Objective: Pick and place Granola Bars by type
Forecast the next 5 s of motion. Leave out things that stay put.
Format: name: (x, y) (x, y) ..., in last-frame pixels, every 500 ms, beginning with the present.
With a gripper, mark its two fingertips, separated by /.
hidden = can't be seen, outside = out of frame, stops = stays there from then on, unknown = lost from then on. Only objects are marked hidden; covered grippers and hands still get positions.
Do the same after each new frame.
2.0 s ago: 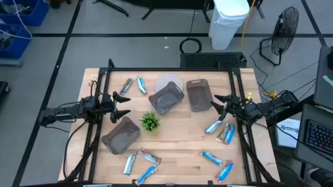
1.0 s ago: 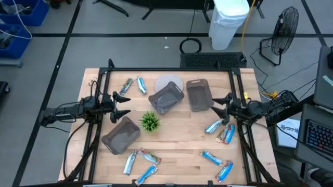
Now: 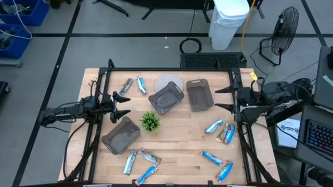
light blue and silver granola bar: (214, 127) (214, 127) (214, 127) (214, 127) (214, 127) (214, 127) (214, 127) (214, 127) (214, 127) (214, 127) (204, 122)
robot's right gripper: (214, 103)/(214, 92) (213, 121)/(208, 109) (219, 133)/(209, 122) (220, 127)/(211, 117) (218, 122)/(211, 113) (219, 127)/(213, 117) (219, 129)/(213, 119) (220, 129)/(214, 120) (219, 130)/(214, 121) (217, 127)/(215, 124) (206, 130)/(206, 130)

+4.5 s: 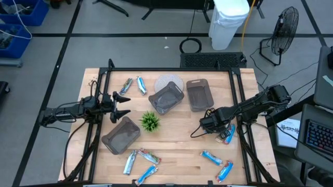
light blue and silver granola bar: (214, 127) (204, 122) (194, 118) (188, 112) (199, 105) (203, 98) (201, 96) (200, 98) (199, 101) stops
robot's right gripper: (217, 127)/(215, 124) (206, 130)/(206, 130) (185, 126)/(185, 126) (186, 113)/(186, 113) (199, 105)/(199, 105) (203, 98)/(203, 98) (202, 96)/(202, 96) (202, 100)/(202, 100) (202, 103)/(202, 103) (203, 104)/(202, 103) (204, 104)/(202, 100)

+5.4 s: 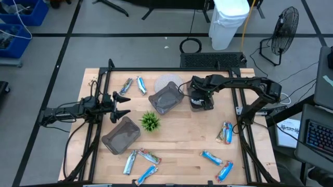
robot's right gripper: (202, 103)/(201, 96) (197, 96)/(196, 88) (201, 89)/(204, 81) (207, 105)/(212, 98) (212, 128)/(216, 120) (211, 148)/(214, 140) (210, 157)/(214, 148) (210, 163)/(215, 153) (210, 161)/(214, 153) (212, 158)/(214, 154) (209, 156)/(209, 156)

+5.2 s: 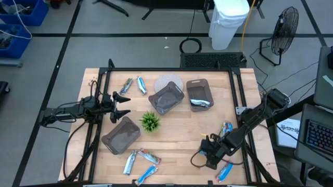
bright blue granola bar: (209, 155) (211, 144) (214, 131) (210, 118) (188, 100) (176, 91) (172, 89) (171, 90) (173, 92) (174, 94) (174, 95)
robot's right gripper: (205, 155)/(205, 155) (208, 145)/(208, 145) (219, 133)/(219, 133) (212, 120)/(212, 120) (184, 103)/(184, 103) (170, 86)/(170, 86) (169, 86)/(169, 86) (170, 90)/(170, 90) (173, 92)/(173, 92) stops

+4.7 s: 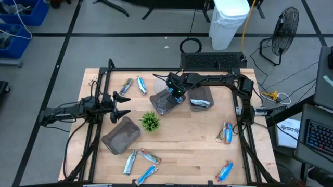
robot's right gripper: (174, 94)/(174, 94) (173, 93)/(175, 91) (171, 93)/(174, 89) (171, 86)/(173, 82) (187, 85)/(187, 79) (207, 98)/(203, 92) (218, 115)/(211, 110) (225, 127)/(215, 121) (225, 133)/(216, 128) (228, 136)/(218, 131) (226, 139)/(218, 134)

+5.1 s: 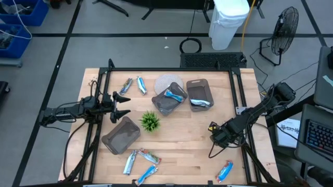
robot's right gripper: (225, 138)/(217, 134) (225, 138)/(219, 134) (221, 137)/(220, 136) (208, 135)/(208, 135) (195, 118)/(195, 118) (179, 103)/(179, 102) (168, 92)/(168, 92) (163, 94)/(163, 94) (166, 98)/(166, 98) stops

